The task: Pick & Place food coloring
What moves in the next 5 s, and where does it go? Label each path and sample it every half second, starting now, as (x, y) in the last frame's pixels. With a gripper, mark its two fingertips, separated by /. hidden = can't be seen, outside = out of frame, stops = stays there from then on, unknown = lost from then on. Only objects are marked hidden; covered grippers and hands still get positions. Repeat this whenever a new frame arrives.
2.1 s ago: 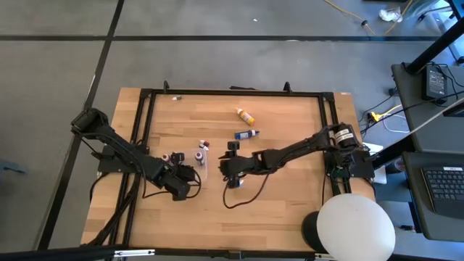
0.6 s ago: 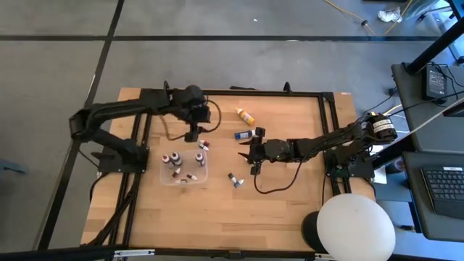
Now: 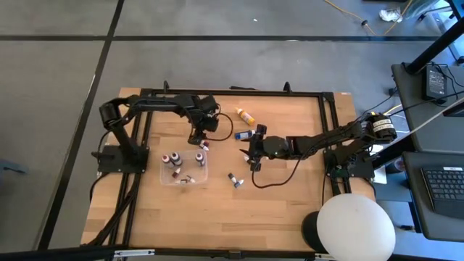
robot's left gripper: (209, 132)/(206, 139) (210, 135)/(207, 142) (209, 139)/(206, 145) (208, 140)/(205, 146) (207, 140)/(205, 145) (204, 135)/(203, 138) (204, 141)/(203, 145) (190, 164)/(190, 167) (185, 169)/(185, 173) (187, 172)/(187, 176) (187, 171)/(187, 179)

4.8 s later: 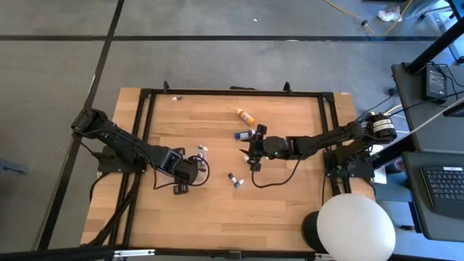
robot's left gripper: (187, 171)/(187, 177) (199, 170)/(198, 177) (203, 166)/(201, 175) stops
robot's right gripper: (239, 149)/(241, 141) (233, 148)/(235, 140) (218, 149)/(219, 141) (209, 152)/(211, 141) (206, 153)/(208, 142) (205, 152)/(208, 142) stops

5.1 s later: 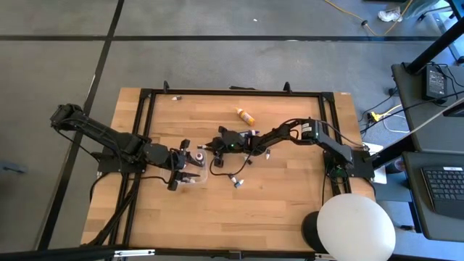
small dark bottle with white cap: (202, 146) (206, 137) (209, 135) (208, 156) (210, 158) (211, 160) (209, 164) (201, 171) hidden hidden hidden
robot's left gripper: (202, 167)/(200, 176) (202, 167)/(200, 175) (197, 163)/(196, 171) (204, 157)/(203, 165) (210, 158)/(210, 166) (211, 161)/(211, 166) (211, 160)/(211, 164) (201, 169)/(201, 173) (192, 171)/(193, 175) stops
robot's right gripper: (206, 148)/(206, 146) (208, 138)/(209, 135) (211, 134)/(212, 131) (211, 157)/(212, 154) (213, 163)/(213, 160) (214, 163)/(214, 160) (214, 163)/(214, 159) (227, 155)/(228, 146) (233, 157)/(234, 148) (231, 173)/(231, 164) (229, 176)/(229, 168)

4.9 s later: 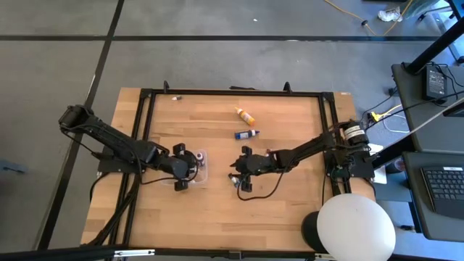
small teal bottle with dark end: (232, 178) (232, 178) (232, 177) (232, 177) (231, 175) (227, 159) (221, 162) (220, 164) (220, 164) (219, 164) hidden
robot's left gripper: (194, 168)/(194, 173) (193, 168)/(194, 173) (193, 169)/(193, 174) (195, 172)/(195, 177) (200, 174)/(200, 179) (209, 168)/(209, 174) (213, 156)/(213, 168) (220, 158)/(220, 169) (221, 161)/(221, 166) (220, 162)/(219, 166) (201, 177)/(201, 181)
robot's right gripper: (230, 175)/(230, 167) (230, 178)/(230, 170) (232, 180)/(233, 171) (233, 180)/(233, 172) (233, 176)/(233, 173) (228, 162)/(228, 159) (223, 164)/(223, 160) (222, 166)/(222, 162) (222, 166)/(222, 162) (225, 169)/(225, 160) (236, 180)/(234, 169)

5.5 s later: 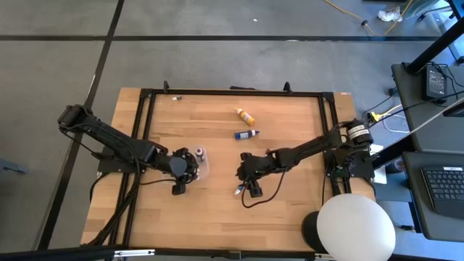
small blue bottle with white cap: (239, 189) (239, 189) (239, 189) (239, 189) (239, 189) (239, 189) (233, 179) (227, 169) (225, 168) stops
robot's left gripper: (195, 175)/(195, 179) (195, 172)/(195, 175) (194, 168)/(195, 171) (192, 166)/(193, 170) (194, 167)/(195, 171) (195, 167)/(195, 173) (195, 167)/(196, 174) (210, 167)/(209, 175) (214, 164)/(213, 176) (218, 162)/(216, 174) (222, 164)/(221, 173)
robot's right gripper: (239, 186)/(236, 176) (240, 191)/(238, 181) (240, 191)/(238, 181) (240, 191)/(237, 181) (241, 195)/(237, 185) (240, 194)/(238, 186) (239, 189)/(238, 186) (228, 172)/(227, 168) (225, 171)/(224, 166) stops

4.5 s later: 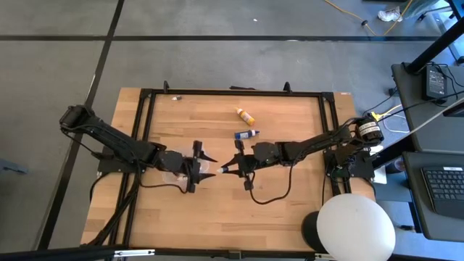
robot's left gripper: (218, 162)/(216, 174) (222, 164)/(221, 173) (224, 168)/(223, 172) (224, 168)/(223, 172) (223, 165)/(223, 169) (218, 162)/(218, 165) (197, 162)/(197, 166) (190, 163)/(190, 166) (190, 164)/(192, 168) (192, 166)/(193, 170) (196, 167)/(197, 171)
robot's right gripper: (222, 172)/(222, 168) (222, 170)/(221, 165) (222, 170)/(222, 166) (223, 170)/(222, 166) (226, 165)/(225, 153) (237, 156)/(239, 145) (240, 153)/(241, 142) (242, 160)/(244, 149) (247, 163)/(250, 153) stops

